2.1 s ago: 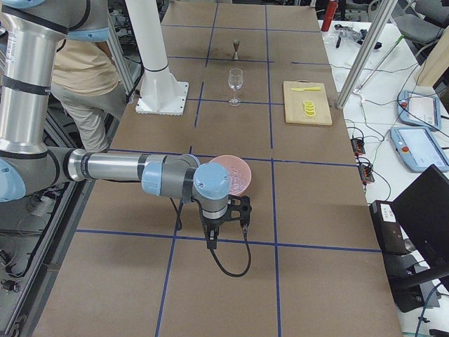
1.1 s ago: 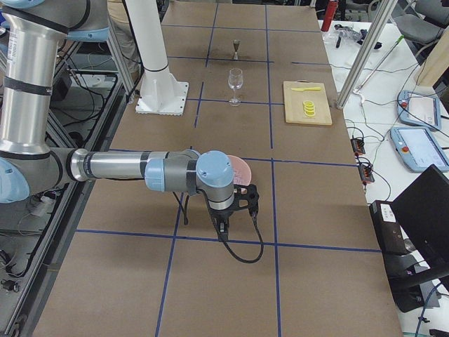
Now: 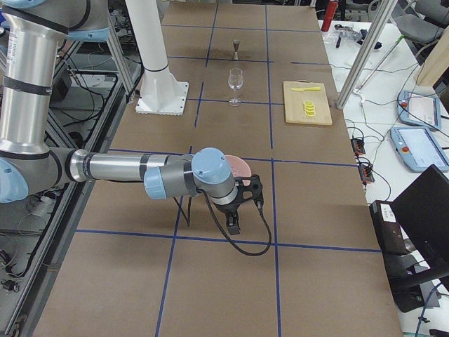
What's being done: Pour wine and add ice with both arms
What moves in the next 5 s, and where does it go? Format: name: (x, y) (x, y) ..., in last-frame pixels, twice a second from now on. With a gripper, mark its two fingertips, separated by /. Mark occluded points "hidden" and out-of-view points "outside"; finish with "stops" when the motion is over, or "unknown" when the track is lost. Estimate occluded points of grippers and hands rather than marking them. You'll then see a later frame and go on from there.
robot's left gripper: outside/(244, 6) (249, 15)/(242, 20) (243, 31)/(238, 36) (234, 40)/(230, 46) (229, 49)/(225, 56) (228, 54)/(224, 62) (228, 60)/(225, 67) (229, 60)/(226, 65) (229, 59)/(227, 64) (229, 60)/(228, 64) (229, 59)/(229, 60)

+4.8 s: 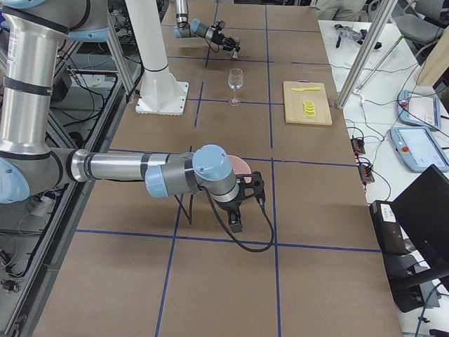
steel jigger: (236, 48) (239, 47) (242, 45) (245, 44) (246, 50) (247, 54) (244, 55) (242, 56) (239, 58) stops
robot's left gripper: (229, 60)/(228, 62) (230, 57)/(229, 59) (233, 56)/(232, 57) (238, 56)/(236, 58) (241, 65)/(239, 67) (242, 68)/(240, 71) (243, 67)/(241, 70) (234, 69)/(233, 73) (232, 70)/(230, 73) (233, 69)/(231, 73) (235, 67)/(233, 71)

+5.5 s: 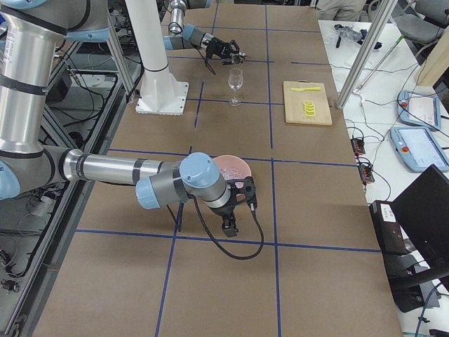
steel jigger: (239, 58) (239, 60) (239, 60) (239, 58) (241, 53) (242, 48) (241, 42) (239, 37) (238, 33) (238, 38) (239, 44)
robot's left gripper: (236, 68)/(235, 71) (236, 70)/(234, 74) (236, 69)/(235, 73) (236, 69)/(235, 72) (237, 64)/(236, 68) (239, 59)/(238, 63) (237, 54)/(235, 57) (233, 45)/(231, 48) (231, 47)/(230, 49) (229, 59)/(228, 60) (232, 57)/(231, 59)
robot's right gripper: (233, 205)/(236, 231) (233, 205)/(236, 231) (232, 206)/(235, 231) (232, 206)/(234, 232) (231, 207)/(233, 232) (230, 207)/(232, 233) (229, 209)/(231, 234) (229, 212)/(232, 238) (231, 214)/(234, 240) stops

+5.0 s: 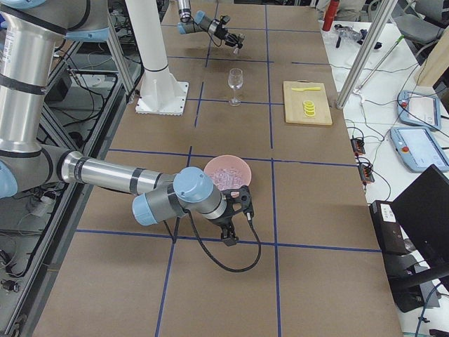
robot's left gripper: (232, 58)/(231, 59) (236, 55)/(235, 57) (236, 57)/(236, 59) (236, 59)/(236, 61) (236, 60)/(236, 62) (236, 61)/(235, 62) (236, 61)/(235, 63) (236, 59)/(234, 62) (236, 58)/(234, 62) (236, 52)/(234, 59) (237, 48)/(235, 54)

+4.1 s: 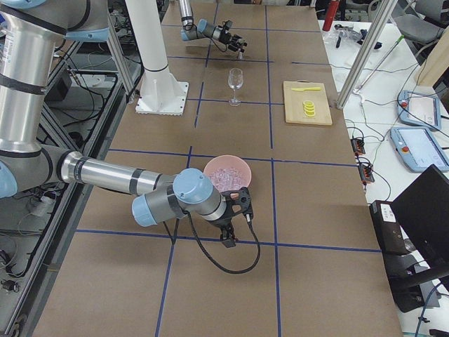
robot's left gripper: (236, 57)/(234, 62) (237, 51)/(234, 57) (238, 47)/(236, 53) (249, 40)/(246, 47) (263, 27)/(258, 36) (268, 9)/(264, 17) (254, 5)/(252, 13) (240, 9)/(239, 14) stops
robot's right gripper: (232, 214)/(235, 240) (232, 214)/(236, 240) (232, 214)/(236, 240) (232, 215)/(235, 240) (231, 215)/(234, 241) (230, 215)/(234, 241) (230, 214)/(233, 240) (230, 205)/(235, 230) (233, 177)/(237, 201) (235, 164)/(236, 185) (233, 161)/(234, 179)

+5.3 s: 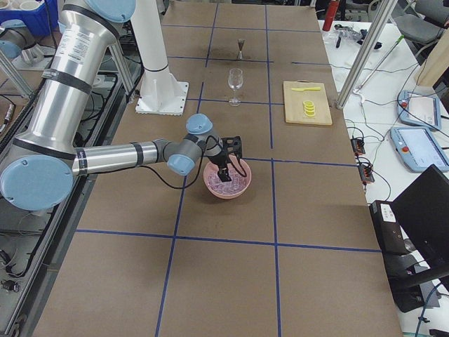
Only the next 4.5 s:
clear ice cube: (224, 181) (224, 181) (224, 181) (224, 181) (224, 181) (224, 181) (224, 181) (224, 180) (225, 169) (236, 135)
robot's right gripper: (229, 164)/(230, 181) (224, 169)/(224, 184) (224, 170)/(225, 184) (225, 170)/(226, 183) (225, 171)/(227, 182) (225, 173)/(227, 183) (225, 173)/(227, 183) (226, 175)/(227, 181) (227, 167)/(228, 172) (236, 135)/(237, 140)

